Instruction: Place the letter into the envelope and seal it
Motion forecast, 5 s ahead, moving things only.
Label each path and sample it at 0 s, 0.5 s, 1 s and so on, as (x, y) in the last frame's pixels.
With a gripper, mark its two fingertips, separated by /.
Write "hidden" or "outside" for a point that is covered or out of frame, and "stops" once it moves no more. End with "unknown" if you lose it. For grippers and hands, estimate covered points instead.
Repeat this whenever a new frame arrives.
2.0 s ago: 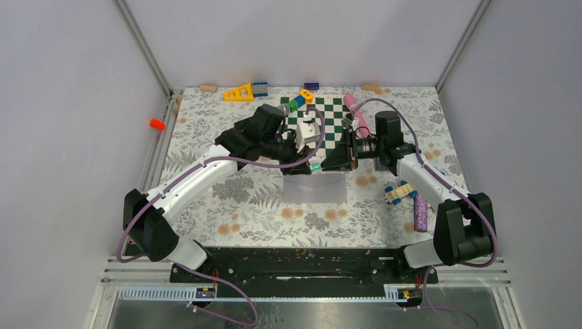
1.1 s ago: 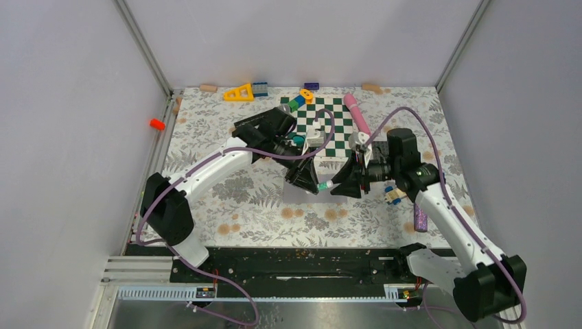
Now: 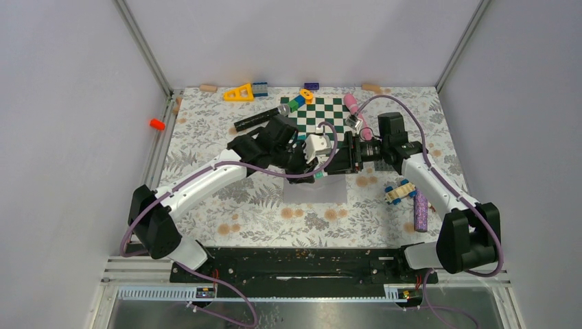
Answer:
green and white glue stick: (319, 175) (319, 175) (320, 175) (320, 175) (324, 189) (323, 185) (320, 172) stops
robot's left gripper: (313, 176)/(314, 180) (313, 176)/(314, 180) (313, 176)/(314, 180) (313, 176)/(315, 180) (319, 188)/(320, 192) (318, 192)/(318, 196) (313, 173)/(315, 177) stops
robot's right gripper: (324, 169)/(328, 172) (323, 170)/(326, 173) (323, 170)/(325, 172) (323, 171)/(324, 173) (329, 183)/(329, 181) (328, 182)/(332, 168) (324, 171)/(329, 174) stops

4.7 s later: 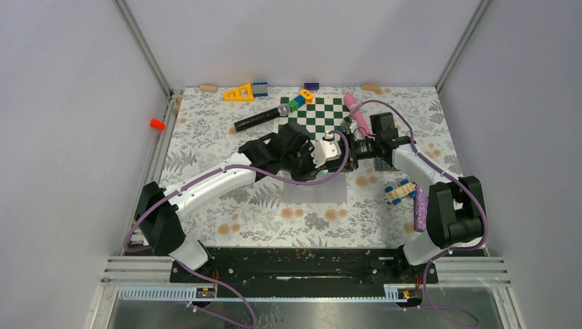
green and white glue stick: (322, 173) (322, 174) (322, 175) (323, 176) (324, 176) (324, 175) (324, 176) (324, 182) (325, 196) (325, 198) (323, 188)
robot's left gripper: (314, 173)/(315, 177) (313, 173)/(315, 178) (317, 180)/(317, 184) (319, 202)/(319, 206) (315, 182)/(317, 186) (315, 175)/(316, 179) (315, 176)/(317, 180) (316, 178)/(317, 182) (321, 201)/(321, 205) (319, 199)/(319, 203) (319, 192)/(320, 195)
robot's right gripper: (322, 167)/(324, 170) (324, 168)/(325, 171) (327, 174)/(328, 175) (336, 197)/(336, 178) (331, 172)/(336, 175) (328, 167)/(331, 173) (325, 169)/(327, 173) (325, 172)/(326, 174) (329, 192)/(329, 186) (327, 194)/(331, 185) (325, 189)/(329, 185)

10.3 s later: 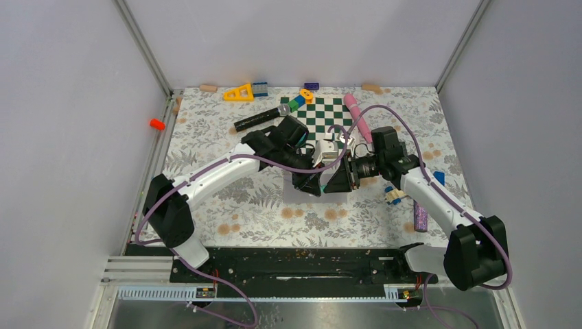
green and white glue stick: (323, 189) (321, 187) (323, 180) (323, 179) stops
robot's left gripper: (320, 190)/(321, 194) (301, 159)/(308, 179) (226, 143)/(246, 159) (195, 173)/(217, 184) (203, 180)/(216, 187) (207, 183)/(215, 188) (207, 184)/(215, 188) (207, 186)/(214, 190) (207, 187)/(214, 190) (209, 189)/(212, 191) (220, 168)/(224, 169)
robot's right gripper: (324, 190)/(324, 188) (324, 189)/(325, 187) (328, 180)/(329, 178) stops

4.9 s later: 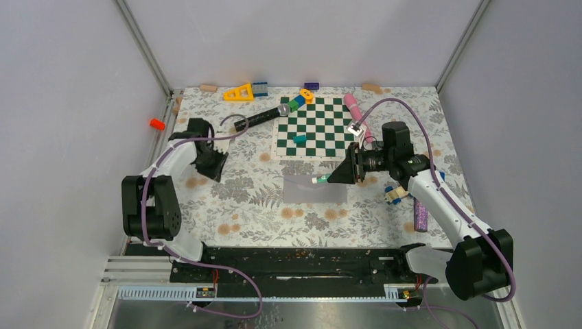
green and white glue stick: (322, 180) (316, 154) (318, 129) stops
robot's left gripper: (216, 179)/(219, 180) (275, 125)/(277, 127) (301, 126)/(302, 127) (303, 121)/(303, 122) (305, 125)/(305, 125) stops
robot's right gripper: (328, 179)/(329, 177) (322, 154)/(323, 152) (325, 129)/(324, 128) (329, 135)/(328, 133) stops

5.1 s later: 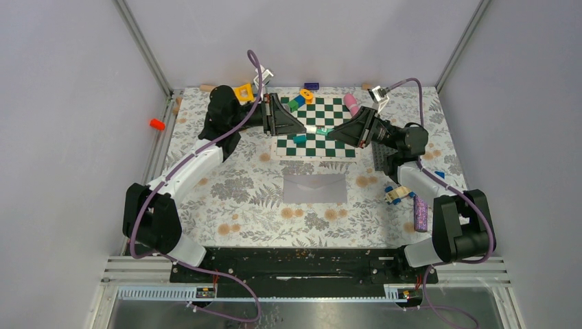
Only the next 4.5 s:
green and white glue stick: (319, 131) (316, 136) (316, 139) (315, 141) (315, 145) (315, 153) (316, 160) (316, 163) (311, 164) (285, 159)
robot's left gripper: (307, 128)/(307, 129) (306, 135)/(307, 136) (307, 138)/(307, 139) (307, 140)/(308, 141) (310, 138)/(313, 145) (310, 142)/(313, 153) (311, 155)/(314, 167) (315, 162)/(317, 169) (316, 165)/(317, 168) (283, 155)/(286, 157)
robot's right gripper: (327, 133)/(326, 132) (323, 138)/(322, 138) (322, 141)/(321, 140) (322, 141)/(321, 140) (315, 146)/(315, 145) (317, 154)/(317, 153) (319, 161)/(320, 160) (318, 163)/(319, 162) (318, 165)/(320, 161) (340, 139)/(353, 136)

